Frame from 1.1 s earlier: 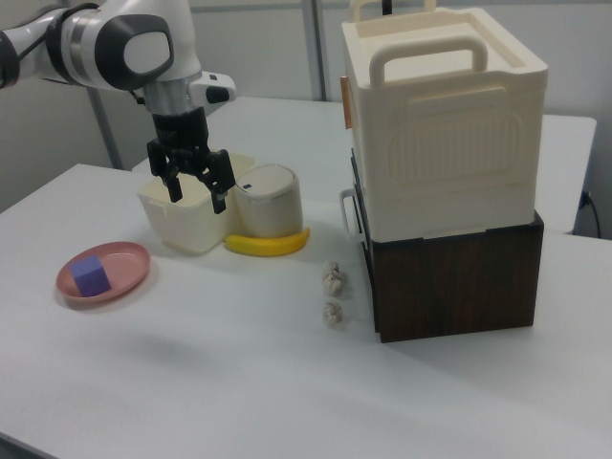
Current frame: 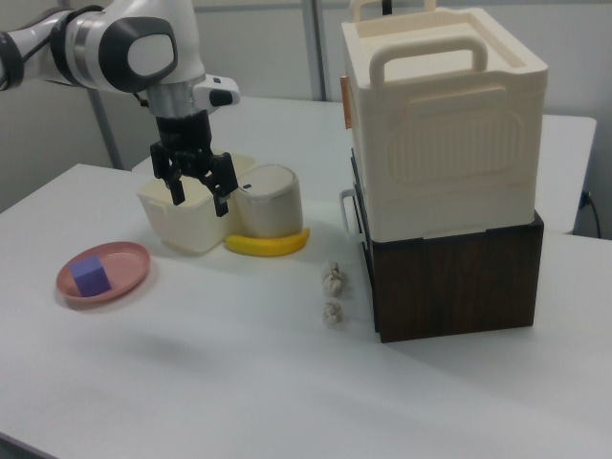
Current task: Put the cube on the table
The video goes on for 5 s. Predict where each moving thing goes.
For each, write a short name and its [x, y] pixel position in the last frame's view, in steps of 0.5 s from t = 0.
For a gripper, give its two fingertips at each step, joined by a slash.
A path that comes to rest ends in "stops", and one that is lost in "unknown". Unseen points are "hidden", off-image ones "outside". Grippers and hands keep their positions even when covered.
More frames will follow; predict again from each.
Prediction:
gripper: [222, 216]/[182, 205] [197, 220]/[156, 213] [128, 217]/[86, 220] [103, 247]/[59, 257] [103, 268]/[64, 279] [101, 268]/[75, 277] [98, 269]/[76, 277] [123, 240]/[83, 255] [130, 244]/[91, 259] [117, 232]/[75, 246] [108, 258]/[67, 272]

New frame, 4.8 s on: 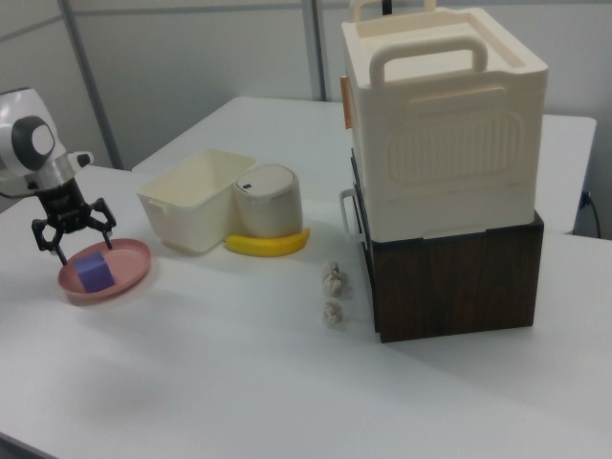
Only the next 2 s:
purple cube: [94, 273] [94, 273] [116, 258] [148, 249] [199, 301]
gripper: [110, 248]/[68, 263] [111, 265]/[74, 280] [105, 261]/[80, 270] [171, 249]/[145, 254] [233, 270]/[191, 273]

